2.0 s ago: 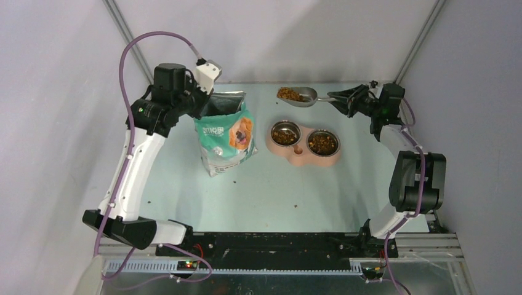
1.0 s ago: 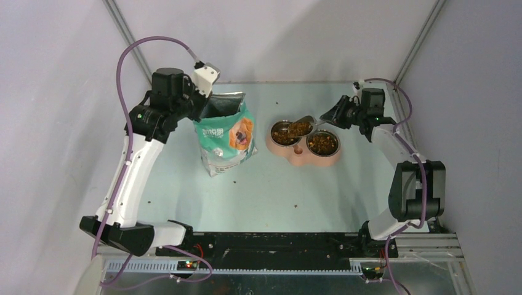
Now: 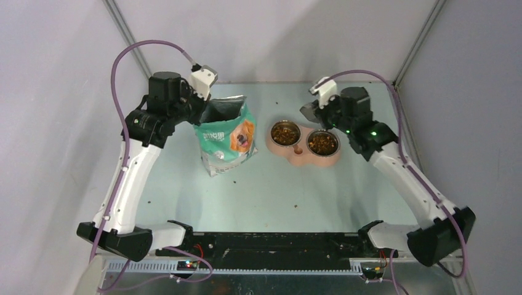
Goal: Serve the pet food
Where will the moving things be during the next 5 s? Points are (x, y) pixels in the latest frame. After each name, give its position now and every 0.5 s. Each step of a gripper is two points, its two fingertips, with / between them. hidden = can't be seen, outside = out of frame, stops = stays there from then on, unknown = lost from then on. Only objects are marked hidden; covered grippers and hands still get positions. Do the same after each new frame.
teal dog food bag: (226, 135) (227, 138) (227, 139) (228, 139) (229, 139) (229, 139) (230, 140) (231, 146) (234, 149) (234, 150) (243, 165)
metal scoop: (314, 112) (296, 181) (300, 195) (309, 201) stops
robot's left gripper: (205, 107)/(205, 107) (206, 112)/(206, 112) (208, 116)/(208, 116) (210, 117)/(210, 117) (211, 116)/(214, 119) (212, 121)/(218, 128) (211, 123)/(217, 132) (181, 142)/(195, 164) (207, 139)/(216, 159) (214, 150)/(217, 158) (211, 145)/(211, 145)
robot's right gripper: (315, 112)/(318, 109) (311, 165)/(313, 164) (318, 179)/(326, 184) (341, 156)/(355, 164) (304, 136)/(314, 123) (266, 112)/(269, 90) (247, 123)/(244, 105) (246, 122)/(246, 122) (249, 130)/(249, 130) (251, 130)/(251, 130) (257, 124)/(257, 124)

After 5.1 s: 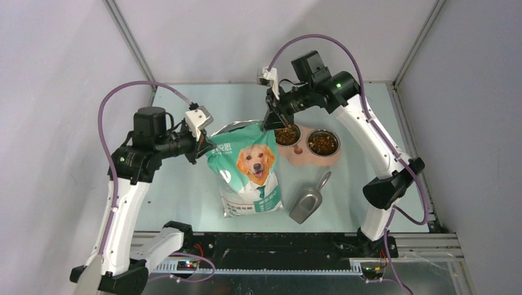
robot's left gripper: (215, 144)/(215, 144) (216, 145)/(216, 145) (217, 145)/(217, 145) (218, 154)/(218, 154) (211, 146)/(213, 151) (210, 141)/(210, 141) (215, 140)/(218, 152) (223, 141)/(223, 141) (225, 140)/(225, 142) (231, 137)/(232, 138) (235, 138)/(235, 138)
robot's right gripper: (262, 128)/(262, 128) (266, 142)/(265, 130) (267, 130)/(267, 130) (269, 144)/(267, 134) (258, 137)/(258, 137) (261, 135)/(261, 135) (263, 135)/(263, 135) (266, 136)/(265, 127) (260, 136)/(258, 128) (256, 133)/(256, 133) (252, 139)/(250, 130)

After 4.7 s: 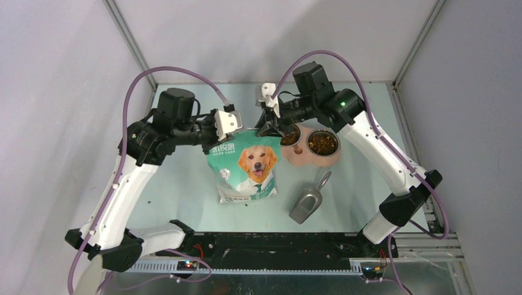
robot's left gripper: (235, 138)/(235, 138) (235, 138)/(235, 138) (241, 137)/(241, 139) (243, 138)/(243, 138) (236, 136)/(236, 138) (232, 140)/(232, 140) (231, 140)/(231, 140) (225, 140)/(225, 140) (223, 139)/(223, 139) (216, 137)/(217, 139) (173, 136)/(190, 150)
robot's right gripper: (256, 135)/(255, 129) (248, 138)/(247, 136) (248, 141)/(248, 141) (245, 138)/(245, 138) (243, 137)/(243, 137) (236, 138)/(236, 138) (231, 140)/(231, 140) (236, 138)/(235, 135) (252, 131)/(252, 128) (269, 128)/(269, 126) (318, 106)/(330, 95)

